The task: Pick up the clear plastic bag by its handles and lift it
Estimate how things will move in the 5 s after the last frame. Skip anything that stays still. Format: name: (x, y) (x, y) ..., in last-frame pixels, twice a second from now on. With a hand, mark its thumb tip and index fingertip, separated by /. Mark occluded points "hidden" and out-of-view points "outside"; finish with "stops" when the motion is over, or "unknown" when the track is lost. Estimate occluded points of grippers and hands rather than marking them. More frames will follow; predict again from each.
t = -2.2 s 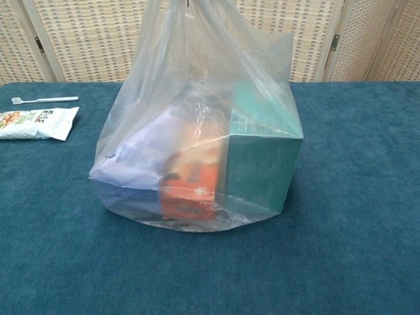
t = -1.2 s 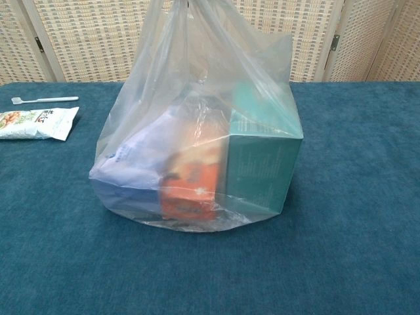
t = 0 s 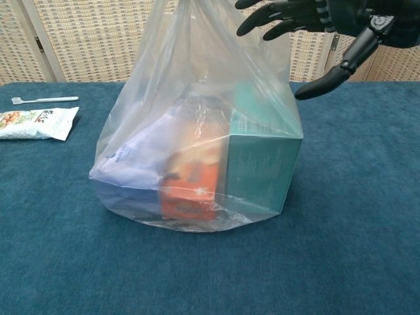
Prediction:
clear plastic bag with groceries: (199, 130) (199, 130) (199, 131) (198, 131) (198, 130) (200, 131) (200, 133) (198, 138) (199, 136) (197, 126) (194, 122)
right robot hand: (297, 96)/(236, 6) (251, 103)/(190, 19) (251, 123)/(184, 35) (243, 110)/(178, 16) (235, 84)/(179, 1) (247, 61)/(213, 0) (261, 85)/(221, 7) (237, 115)/(184, 34) (224, 90)/(181, 13) (239, 40)/(203, 2) (229, 7)/(198, 0)

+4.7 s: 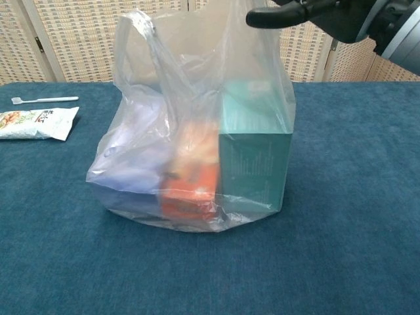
right robot hand: (247, 18)/(213, 0) (217, 0)/(187, 0) (219, 0)/(187, 0) (254, 0)/(224, 0) (270, 0)/(241, 0) stops
left robot hand: outside outside outside outside (0, 31)/(14, 16) (41, 35)/(32, 23) (83, 35)/(78, 5) (118, 37)/(138, 8) (143, 42)/(175, 16) (151, 40)/(168, 18) (146, 27)/(155, 11)

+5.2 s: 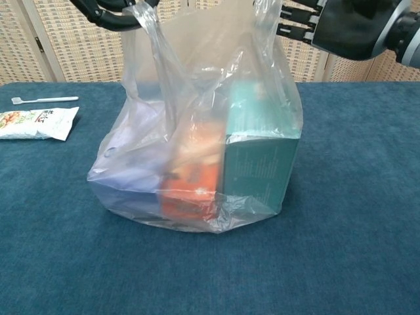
clear plastic bag with groceries: (198, 119) (196, 117) (189, 116) (186, 119) (183, 121) (183, 121) (182, 122) (178, 122) (174, 122) stops
right robot hand: (270, 0)/(241, 0) (243, 0)/(211, 0) (205, 0)/(171, 0) (178, 5)/(140, 8) (156, 5)/(110, 3) (148, 5)/(102, 3) (141, 0)/(94, 0) (130, 0)/(87, 0) (123, 0)/(78, 0) (119, 0)/(75, 0) (113, 0)/(69, 0)

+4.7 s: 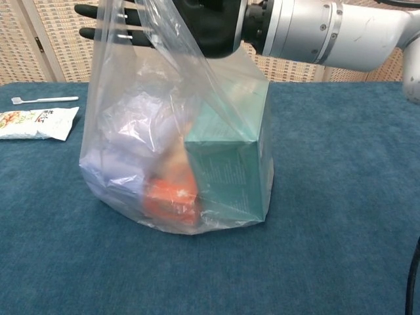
clear plastic bag with groceries: (172, 123) (170, 123) (170, 122) (172, 121) (179, 121) (184, 120) (187, 117) (189, 111) (198, 99) (200, 74) (172, 54)
right robot hand: (118, 0)/(73, 0) (110, 0)/(66, 0) (109, 0)/(61, 0) (108, 0)/(58, 0) (113, 0)/(61, 0) (121, 0)/(68, 0) (135, 0)/(84, 0) outside outside outside outside

